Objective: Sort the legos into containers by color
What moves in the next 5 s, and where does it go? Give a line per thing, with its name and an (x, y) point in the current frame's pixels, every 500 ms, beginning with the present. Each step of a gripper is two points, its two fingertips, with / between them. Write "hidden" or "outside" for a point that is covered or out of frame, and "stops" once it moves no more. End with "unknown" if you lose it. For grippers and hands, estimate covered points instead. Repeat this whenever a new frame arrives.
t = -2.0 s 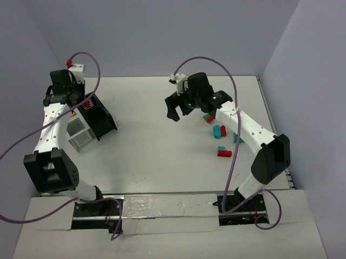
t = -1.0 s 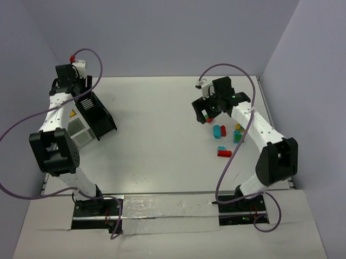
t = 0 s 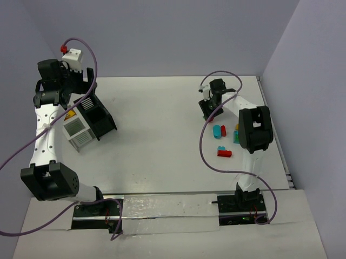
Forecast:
green lego brick: (207, 117) (189, 120) (170, 123) (155, 136) (153, 136) (153, 134) (149, 131) (159, 145) (158, 143) (155, 137) (155, 137)
small red square lego: (210, 119) (192, 124) (173, 128) (159, 141) (157, 142) (155, 142) (157, 154) (168, 159) (190, 180) (201, 191) (201, 190)
robot's left gripper: (78, 80)/(97, 84) (85, 85)/(103, 89) (122, 112)/(130, 120) (142, 127)/(144, 137) (151, 132)/(153, 142) (153, 135)/(154, 139) (145, 129)/(146, 132) (133, 126)/(134, 126) (125, 127)/(125, 127) (134, 123)/(141, 131) (147, 119)/(151, 130)
robot's right gripper: (206, 120)/(213, 117) (205, 121)/(210, 118) (176, 123)/(178, 118) (157, 141)/(157, 136) (155, 143)/(154, 138) (154, 142)/(154, 137) (151, 138)/(151, 133) (158, 143)/(159, 137) (168, 144)/(173, 132) (197, 149)/(207, 141) (213, 151)/(224, 143)

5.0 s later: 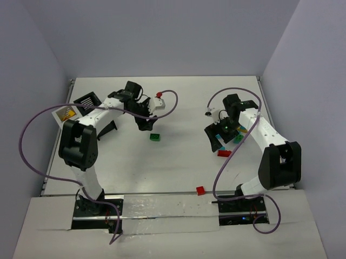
green lego brick: (155, 137) (155, 137) hidden hidden (96, 106) (85, 125) (80, 126) (77, 127) (77, 129) stops
robot's left gripper: (149, 118)/(152, 130) (154, 127)/(156, 140) (158, 132)/(158, 138) (146, 114)/(149, 119) (92, 98)/(98, 99) (82, 122)/(89, 122) (74, 122)/(81, 122) (70, 122)/(83, 122) (69, 114)/(86, 115) (68, 110)/(86, 111) (66, 107)/(84, 108)
robot's right gripper: (213, 151)/(225, 143) (214, 150)/(225, 142) (215, 149)/(227, 141) (211, 143)/(221, 136) (206, 138)/(216, 130) (206, 139)/(216, 131) (208, 144)/(217, 135) (207, 156)/(212, 143) (205, 180)/(201, 164) (206, 196)/(199, 182) (203, 196)/(199, 182)

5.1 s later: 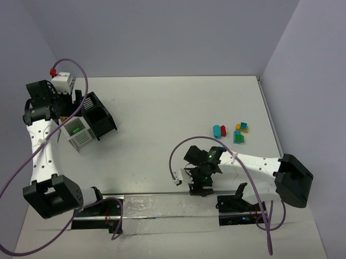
small red square lego: hidden hidden hidden hidden hidden (135, 101) (120, 90) (92, 80) (84, 92) (86, 104) (89, 107)
robot's left gripper: (65, 107)/(84, 108) (65, 108)/(84, 109) (77, 100)/(93, 101) (128, 97)/(132, 95) (137, 100)/(138, 96) (139, 100)/(139, 96) (133, 96)/(133, 93) (90, 76)/(95, 74) (82, 92)/(88, 91) (85, 101)/(91, 100) (82, 88)/(94, 88)
robot's right gripper: (203, 196)/(198, 182) (200, 196)/(198, 189) (188, 170)/(188, 163) (151, 106)/(153, 99) (140, 105)/(142, 98) (133, 102)/(136, 95) (132, 106)/(141, 86) (164, 107)/(176, 92) (193, 120)/(205, 108) (201, 120)/(214, 110) (210, 122)/(224, 116)

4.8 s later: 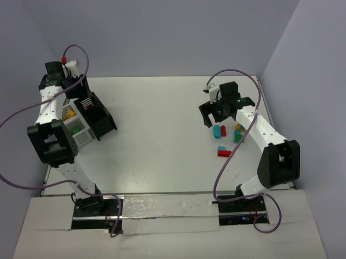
teal oval lego: (217, 132) (217, 132) (217, 132) (217, 132) (216, 133) (215, 133) (184, 120) (154, 108) (142, 107) (120, 98) (98, 107)
red curved lego: (223, 131) (223, 131) (223, 131) (223, 131) (223, 132) (221, 133) (191, 121) (165, 111) hidden hidden hidden
robot's left gripper: (82, 96)/(92, 95) (90, 74)/(103, 76) (96, 77)/(110, 82) (101, 82)/(114, 87) (101, 83)/(114, 88) (102, 88)/(115, 92) (115, 94)/(127, 95) (132, 100)/(138, 98) (138, 106)/(142, 105) (128, 101)/(129, 100) (93, 108)/(98, 108)
robot's right gripper: (205, 123)/(219, 115) (213, 125)/(225, 121) (222, 130)/(230, 121) (228, 134)/(228, 122) (225, 137)/(224, 126) (221, 135)/(220, 130) (201, 120)/(202, 114) (153, 114)/(154, 106) (147, 111)/(148, 103) (149, 113)/(151, 105) (165, 116)/(167, 110)

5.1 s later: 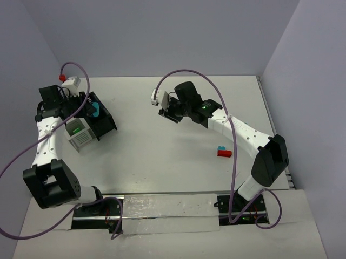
teal oval lego: (94, 110) (92, 110) (100, 123) stops
red curved lego: hidden hidden hidden (158, 98) (145, 96) (141, 96) (141, 96) (137, 95) (114, 89) (83, 92) (81, 97)
robot's left gripper: (91, 109)/(96, 109) (88, 109)/(94, 109) (89, 110)/(101, 111) (102, 88)/(112, 90) (127, 93)/(134, 99) (131, 88)/(142, 102) (138, 92)/(144, 102) (140, 95)/(144, 101) (105, 86)/(111, 89) (78, 99)/(84, 100) (78, 98)/(83, 100)
robot's right gripper: (166, 116)/(168, 109) (166, 116)/(168, 110) (166, 116)/(168, 109) (157, 100)/(160, 95) (144, 98)/(146, 95) (141, 96)/(143, 94) (141, 97)/(143, 95) (141, 97)/(143, 95) (166, 79)/(175, 76) (175, 83)/(185, 79) (178, 84)/(189, 81)

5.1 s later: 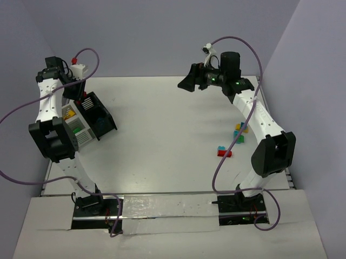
red curved lego: (81, 98) (88, 106) (92, 105) (92, 105) (92, 105) (92, 105) (92, 105) (92, 105) hidden hidden hidden
long red lego brick: (224, 153) (224, 153) (224, 153) (224, 153) (224, 152) (223, 150) (222, 147) (175, 124) hidden hidden hidden
robot's left gripper: (78, 100)/(84, 101) (75, 96)/(87, 99) (88, 74)/(101, 80) (108, 85)/(120, 92) (112, 87)/(123, 94) (113, 89)/(124, 96) (115, 93)/(125, 97) (120, 101)/(128, 101) (141, 112)/(148, 114) (150, 121)/(157, 121) (154, 121)/(157, 120)
robot's right gripper: (178, 85)/(189, 81) (179, 87)/(190, 84) (209, 93)/(223, 90) (231, 132)/(241, 126) (226, 155)/(230, 146) (226, 157)/(229, 147) (226, 153)/(227, 148) (183, 125)/(183, 120) (167, 127)/(167, 122) (165, 127)/(165, 121) (164, 127)/(163, 121)

